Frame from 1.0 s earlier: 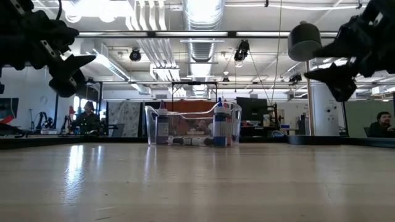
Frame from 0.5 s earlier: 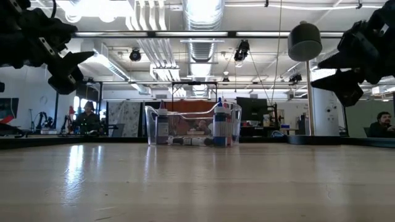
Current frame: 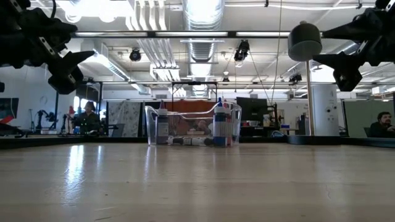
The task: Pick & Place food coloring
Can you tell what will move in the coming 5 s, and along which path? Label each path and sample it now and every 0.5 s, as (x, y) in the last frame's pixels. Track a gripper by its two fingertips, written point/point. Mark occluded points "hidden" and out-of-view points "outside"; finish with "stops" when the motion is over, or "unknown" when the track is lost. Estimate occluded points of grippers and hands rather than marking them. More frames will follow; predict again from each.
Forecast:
robot's right gripper: (322, 36)/(313, 57) (323, 34)/(313, 55) (322, 37)/(313, 58) (322, 40)/(312, 56) (323, 46)/(311, 50) (323, 46)/(311, 50) (323, 45)/(311, 49) (308, 54)/(304, 56) stops

